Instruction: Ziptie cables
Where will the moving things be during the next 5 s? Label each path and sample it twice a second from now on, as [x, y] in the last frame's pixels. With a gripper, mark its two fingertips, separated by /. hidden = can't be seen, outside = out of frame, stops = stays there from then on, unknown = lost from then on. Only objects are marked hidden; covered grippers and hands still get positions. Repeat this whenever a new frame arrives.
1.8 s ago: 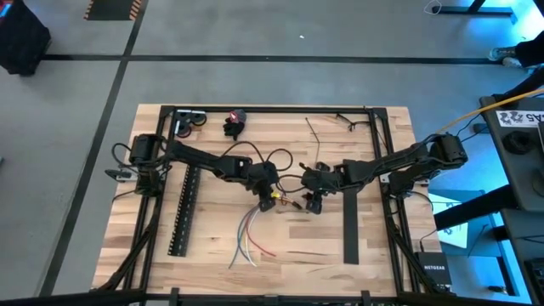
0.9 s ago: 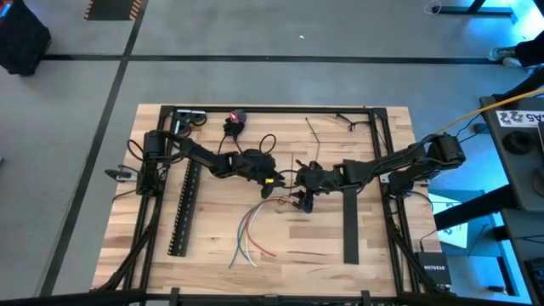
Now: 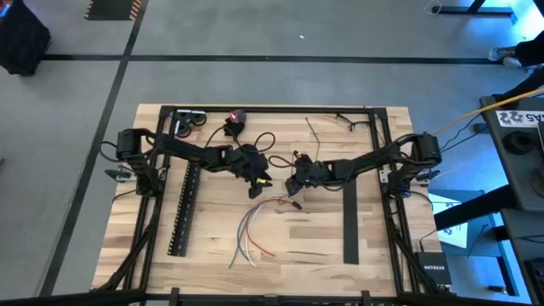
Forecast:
black zip tie with looped end: [292, 177] [281, 181] [280, 184] [280, 184] [280, 184] [280, 184] [280, 184] [280, 184] [281, 186] stops
robot's left gripper: [271, 180]/[272, 185] [272, 175]/[272, 180] [279, 179]/[278, 184] [278, 178]/[278, 183] [277, 176]/[277, 183] [277, 177]/[277, 184] [275, 176]/[274, 184] [275, 176]/[275, 184] [278, 179]/[278, 186] [281, 183]/[281, 190] [283, 186]/[283, 186]
robot's right gripper: [288, 179]/[294, 176] [281, 186]/[281, 186] [278, 188]/[278, 188] [278, 188]/[278, 188] [279, 188]/[279, 188] [279, 190]/[279, 190] stops

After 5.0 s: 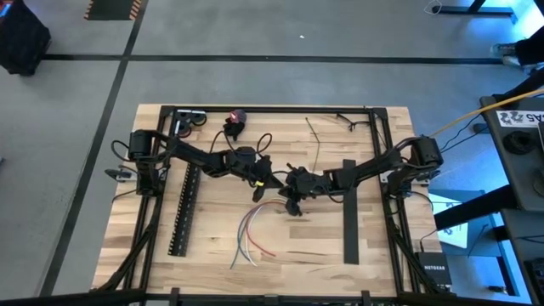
robot's left gripper: [283, 186]/[283, 186] [284, 181]/[284, 181] [284, 181]/[284, 181] [286, 179]/[286, 179] [283, 175]/[283, 175] [280, 168]/[280, 168] [266, 167]/[265, 172] [265, 187]/[264, 193] [282, 194]/[281, 200] [285, 195]/[285, 195] [286, 191]/[286, 191]
robot's right gripper: [279, 193]/[280, 192] [291, 189]/[293, 186] [290, 191]/[293, 186] [285, 193]/[289, 187] [285, 191]/[286, 190] [288, 199]/[288, 199] [287, 201]/[288, 200] [287, 201]/[287, 201] [286, 202]/[287, 202] [284, 202]/[285, 201] [282, 200]/[285, 195]

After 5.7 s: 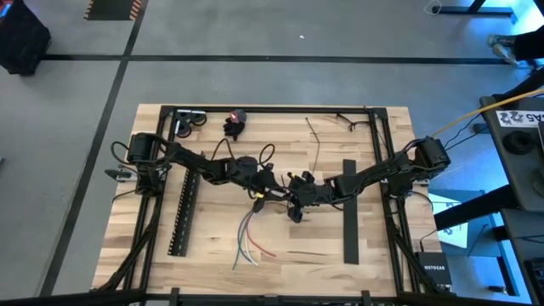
robot's left gripper: [285, 192]/[284, 198] [290, 192]/[288, 197] [287, 192]/[287, 192] [287, 189]/[287, 189] [287, 188]/[287, 188] [282, 179]/[282, 179] [283, 177]/[283, 177] [283, 177]/[283, 177] [282, 177]/[282, 177] [279, 172]/[279, 172] [275, 169]/[275, 171]
robot's right gripper: [284, 197]/[284, 197] [283, 197]/[284, 197] [288, 195]/[289, 192] [287, 197]/[289, 192] [287, 195]/[287, 194] [289, 195]/[289, 195] [293, 198]/[294, 197] [291, 194]/[294, 191] [289, 189]/[291, 188] [292, 191]/[292, 191] [294, 196]/[296, 194]

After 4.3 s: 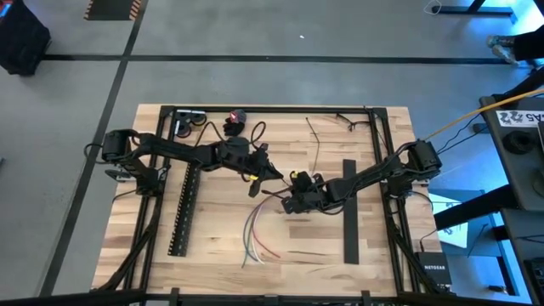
multicoloured cable bundle: [260, 221] [261, 221] [268, 217] [280, 212] [289, 209] [288, 207] [287, 206] [284, 206] stops
black zip tie with looped end: [288, 184] [286, 183] [298, 180] [302, 177] [306, 175] [305, 172] [305, 169] [305, 167] [301, 163] [298, 150] [298, 149]
robot's left gripper: [282, 176]/[282, 176] [276, 171]/[276, 171] [264, 169]/[264, 176] [259, 174]/[259, 181] [264, 170]/[266, 177] [288, 176]/[289, 185] [298, 182]/[299, 190] [282, 191]/[282, 192] [285, 183]/[286, 189] [262, 164]/[264, 174] [254, 144]/[255, 152]
robot's right gripper: [291, 189]/[291, 189] [294, 193]/[294, 192] [301, 194]/[306, 188] [317, 180]/[321, 174] [313, 201]/[313, 194] [311, 198]/[311, 190] [310, 197]/[310, 189] [330, 192]/[330, 183] [324, 181]/[325, 173] [316, 139]/[321, 132] [313, 138]/[318, 133]

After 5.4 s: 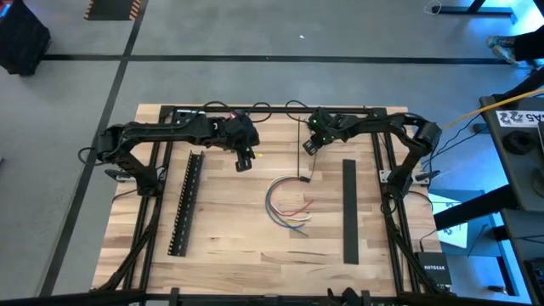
bent black zip tie: [315, 148] [325, 136] [304, 116] [296, 122] [288, 128] [286, 126] [283, 125] stops
robot's left gripper: [253, 144]/[254, 152] [256, 136]/[258, 144] [267, 116]/[269, 124] [271, 94]/[273, 102] [271, 92]/[272, 98] [271, 92]/[271, 92] [270, 92]/[270, 92] [268, 87]/[268, 87] [267, 85]/[267, 85] stops
robot's right gripper: [314, 143]/[316, 142] [323, 132]/[323, 132] [299, 106]/[299, 106] [283, 113]/[283, 113] [280, 114]/[280, 114] [280, 112]/[280, 112] [300, 96]/[301, 87] [291, 126]/[288, 120] [284, 133]/[281, 129] [289, 127]/[286, 121] [287, 119]/[285, 114]

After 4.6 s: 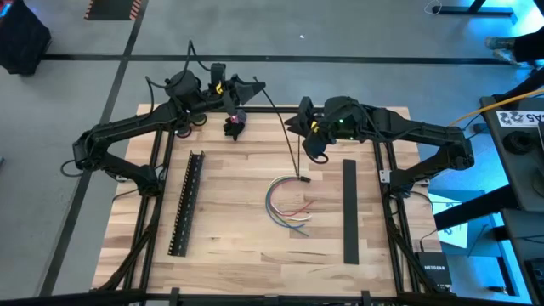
bent black zip tie: [282, 124] [281, 125] [280, 125] [280, 125] [280, 124] [279, 123] [276, 119] [271, 121] [268, 126] stops
robot's left gripper: [264, 83]/[264, 83] [264, 83]/[264, 84] [264, 83]/[264, 83] [264, 83]/[264, 83] [264, 83]/[264, 83] [263, 83]/[263, 83] [266, 92]/[266, 92] [270, 102]/[270, 102] [271, 114]/[271, 114] stops
robot's right gripper: [288, 129]/[285, 123] [286, 122]/[284, 117] [282, 135]/[280, 130] [287, 121]/[285, 116] [281, 137]/[278, 133] [281, 148]/[280, 144] [278, 134]/[278, 134] [266, 135]/[266, 135] [258, 143]/[258, 143] stops

